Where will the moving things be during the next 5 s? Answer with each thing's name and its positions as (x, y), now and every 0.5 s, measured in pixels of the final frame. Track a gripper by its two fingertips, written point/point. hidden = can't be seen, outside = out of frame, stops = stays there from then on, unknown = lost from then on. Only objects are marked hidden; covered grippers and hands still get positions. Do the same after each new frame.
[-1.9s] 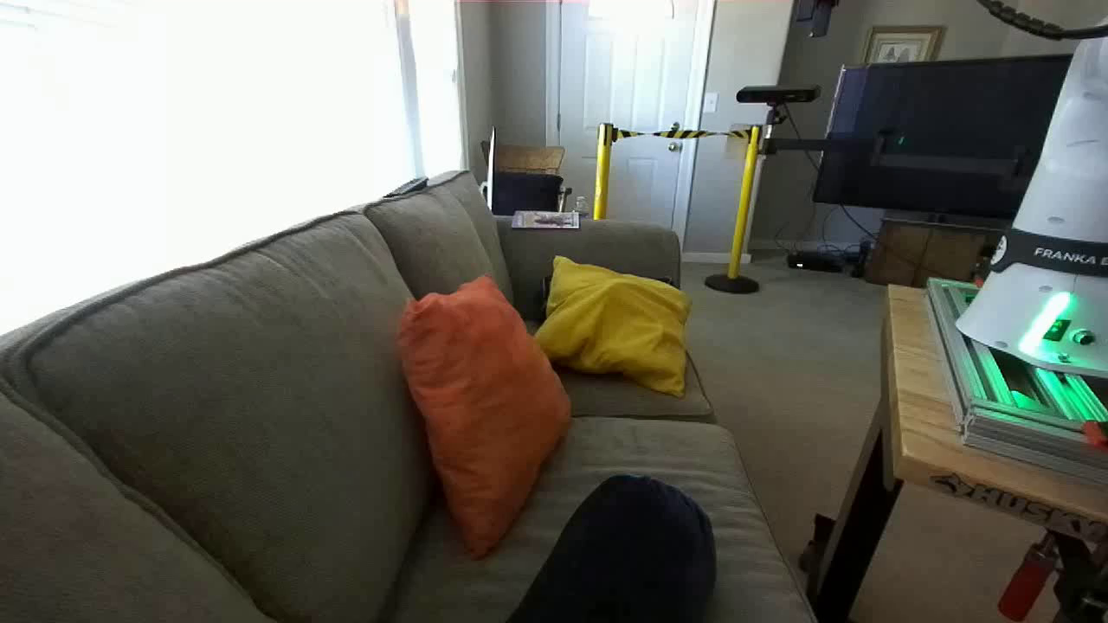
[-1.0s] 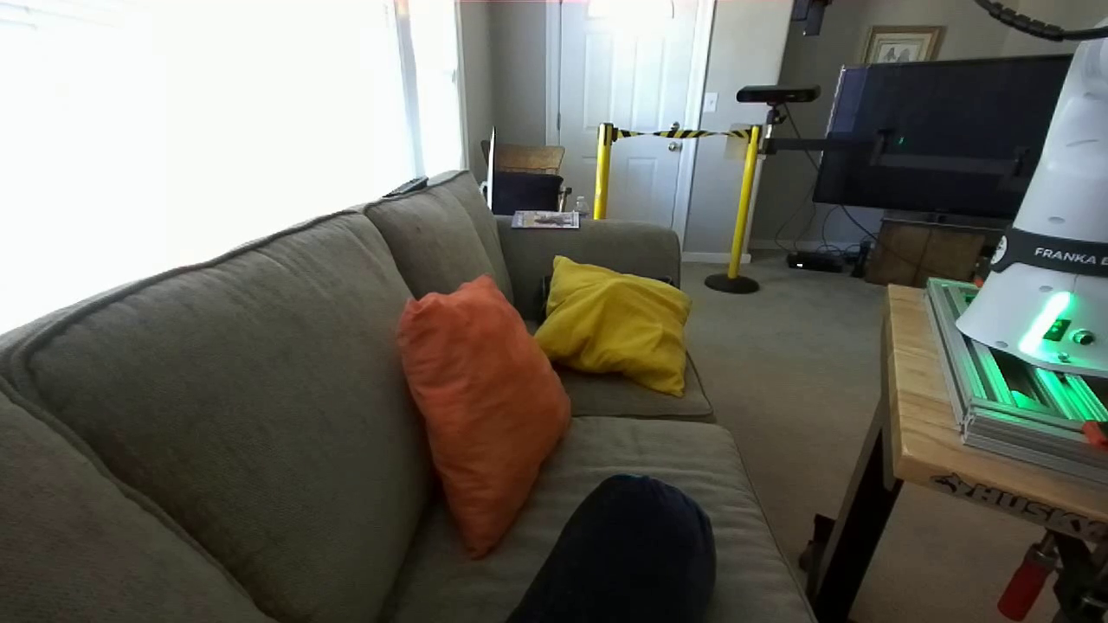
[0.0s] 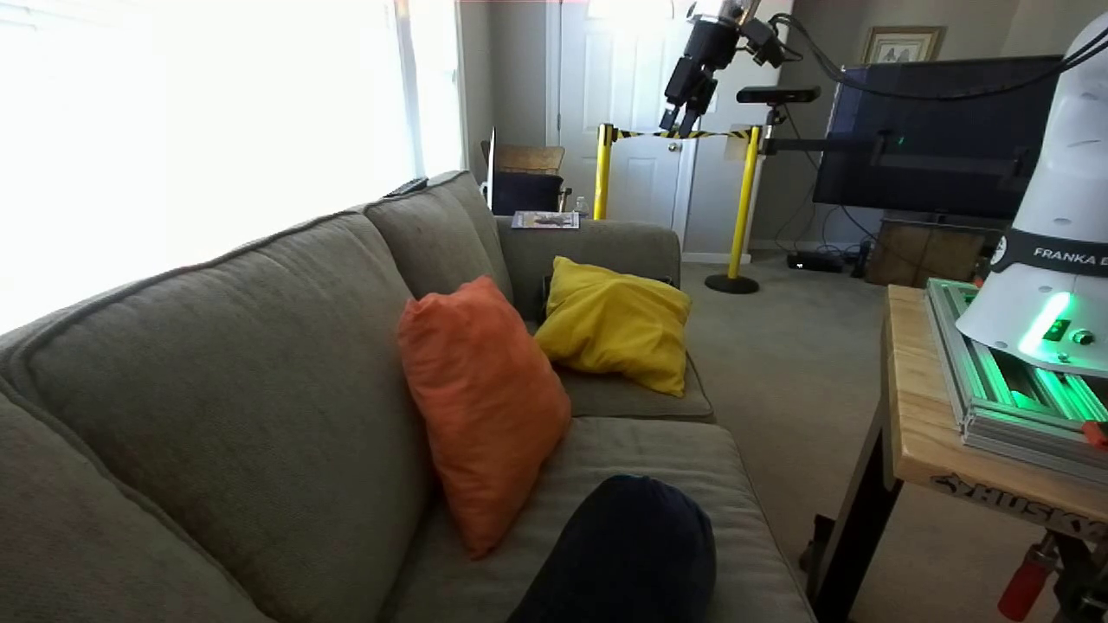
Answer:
gripper: (682, 135)/(665, 129) (679, 151)/(664, 147) (673, 170)/(657, 171) (642, 193)/(625, 200) (614, 199)/(597, 207) (621, 220)/(603, 229) (633, 258)/(614, 270) (629, 275)/(607, 287) (616, 291)/(603, 299) (576, 280)/(575, 281) (578, 257)/(575, 258)

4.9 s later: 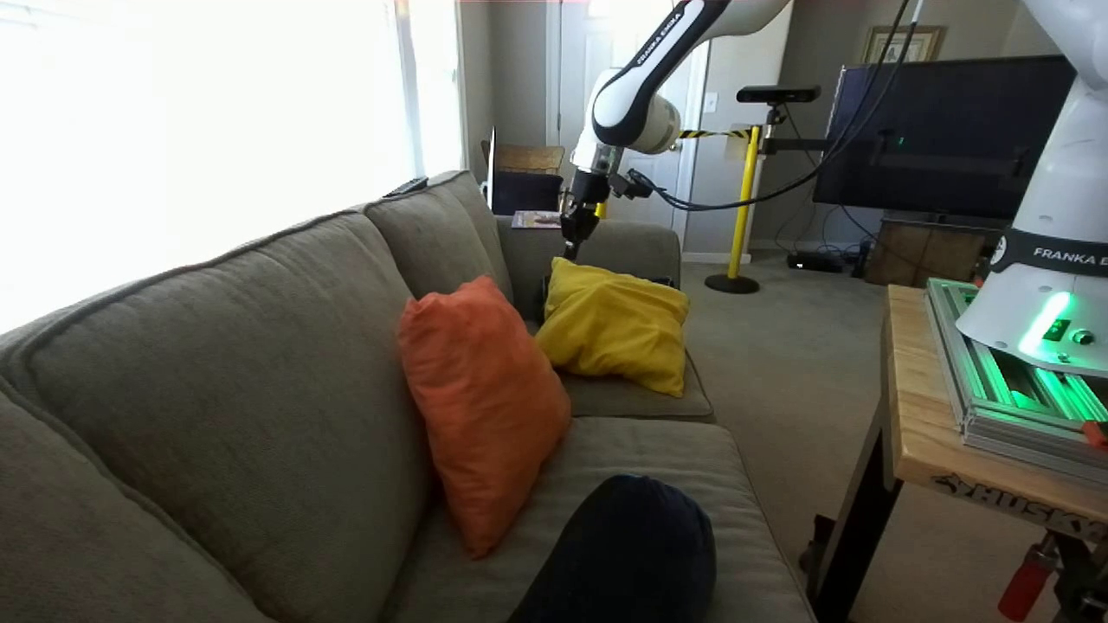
yellow pillow: (615, 325) (615, 325) (614, 325) (614, 325) (612, 326) (607, 330) (602, 334) (603, 340) (613, 348) (626, 367) (630, 381)
gripper: (571, 259)/(570, 259) (617, 256)/(606, 263) (626, 282)/(607, 296) (609, 288)/(594, 297) (607, 291)/(597, 297) (596, 294)/(595, 295) (587, 289)/(586, 290) (612, 285)/(612, 285) (602, 279)/(602, 279) (591, 287)/(591, 287) (584, 300)/(584, 300)

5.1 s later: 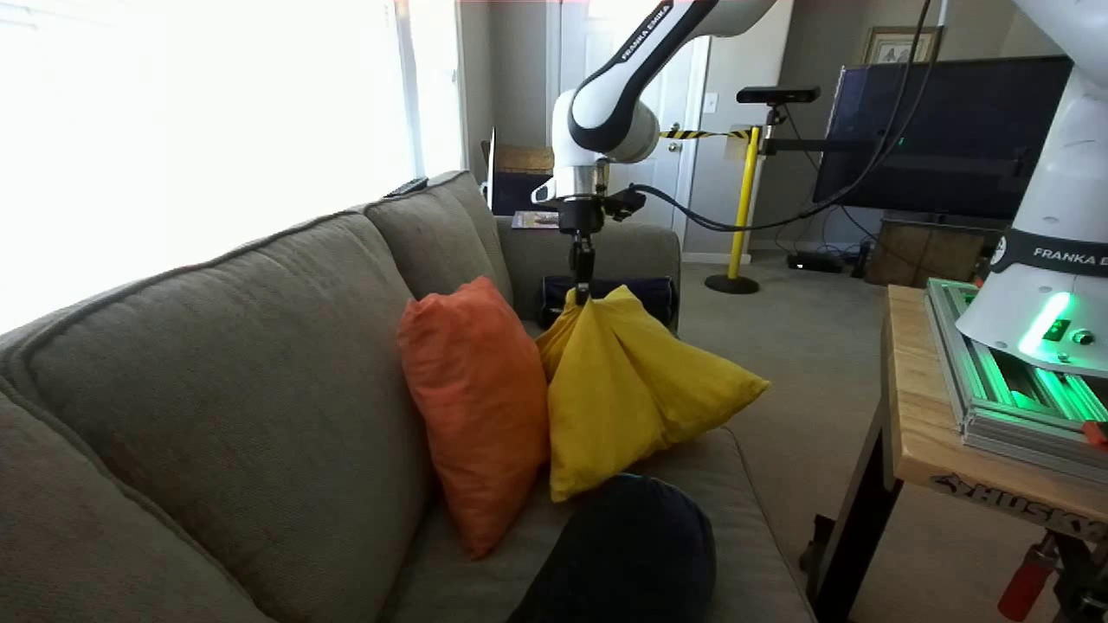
yellow pillow: (630, 384) (629, 391) (633, 403) (639, 415) stops
gripper: (583, 305)/(583, 305) (585, 311)/(586, 311) (576, 307)/(578, 308) (526, 258)/(526, 268) (511, 252)/(507, 268) (517, 286)/(515, 297) (507, 290)/(505, 298) (490, 284)/(491, 293) (499, 310)/(502, 315) (495, 314)/(495, 315) (477, 275)/(478, 283)

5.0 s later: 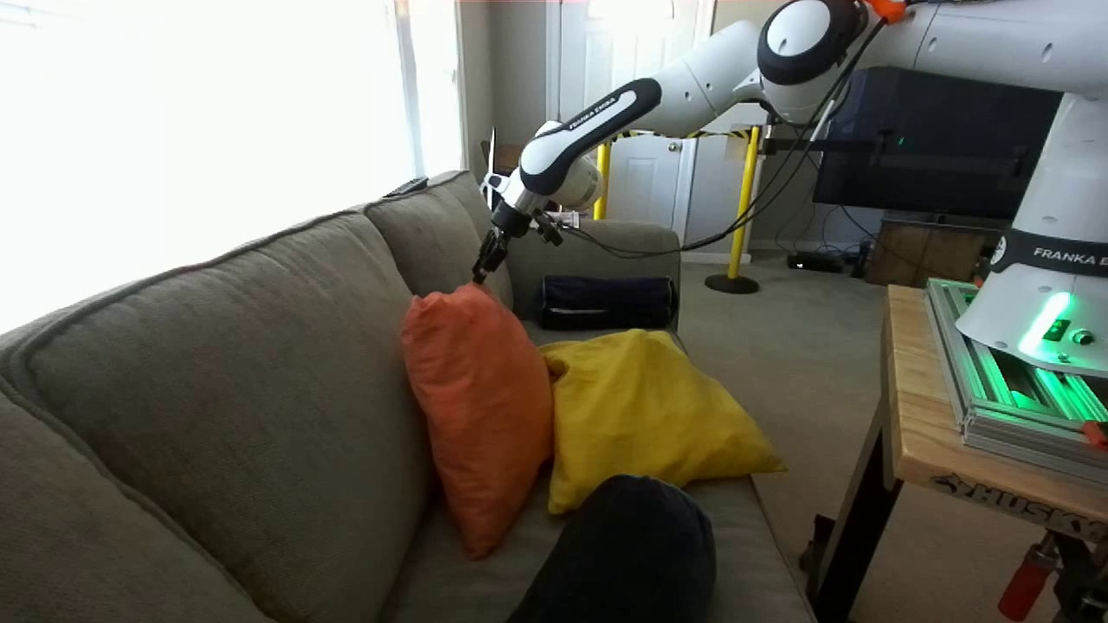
orange pillow: (480, 407) (480, 408) (482, 408) (480, 408) (482, 403) (494, 355) (524, 295) (538, 275) (560, 294) (585, 320) (585, 325)
gripper: (477, 275)/(478, 283) (475, 286)/(478, 300) (480, 305)/(483, 316) (479, 294)/(480, 298) (492, 282)/(492, 282) (508, 239)/(508, 240) (537, 183)/(537, 183) (569, 176)/(569, 176) (583, 174)/(580, 177) (547, 186)/(534, 194) (507, 222)/(493, 225)

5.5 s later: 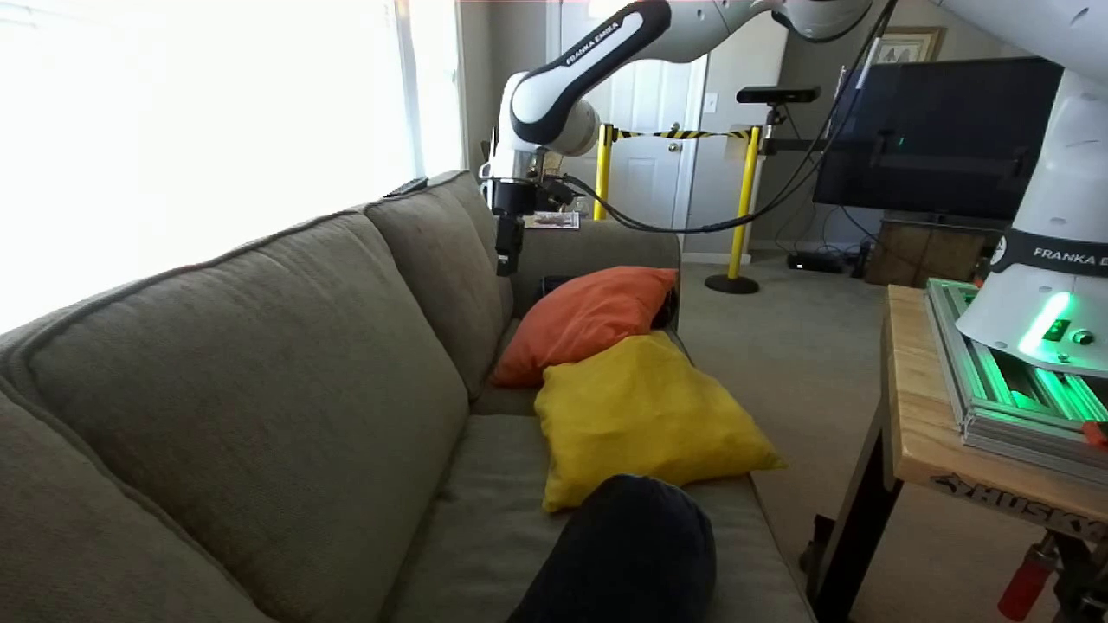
yellow pillow: (641, 419) (641, 419) (641, 419) (641, 419) (641, 419) (641, 421) (642, 422) (634, 420) (595, 407) (555, 394) (491, 353)
gripper: (512, 273)/(505, 278) (513, 277)/(505, 282) (528, 314)/(517, 321) (552, 345)/(545, 362) (548, 360)/(541, 383) (565, 378)/(559, 402) (581, 391)/(577, 410) (581, 399)/(580, 406) (571, 396)/(571, 397) (511, 318)/(510, 319) (468, 240)/(467, 240)

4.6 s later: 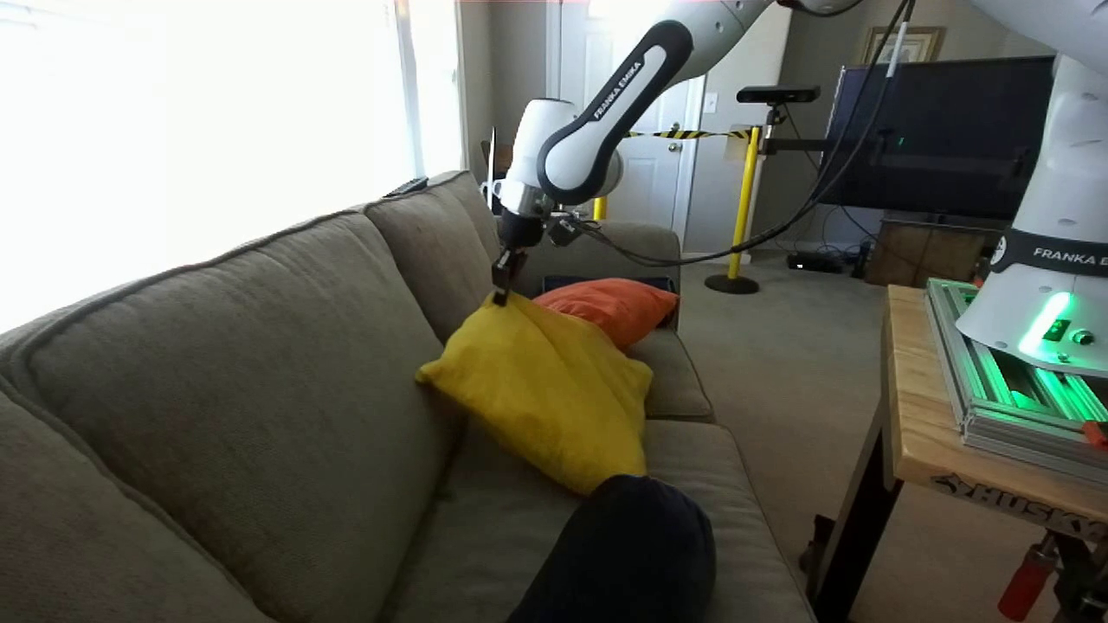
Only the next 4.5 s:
yellow pillow: (547, 391) (481, 346) (473, 346) (478, 361) (492, 378) (495, 382) (495, 379) (494, 366) (480, 360) (494, 410)
orange pillow: (589, 325) (592, 329) (597, 338) (597, 352) stops
gripper: (501, 303)/(500, 304) (463, 227)/(461, 227) (449, 232)/(448, 232) (450, 246)/(450, 246) (492, 246)/(493, 246) (475, 240)/(476, 241) (479, 257)/(479, 258) (473, 243)/(472, 244) (463, 235)/(463, 235) (457, 240)/(453, 244)

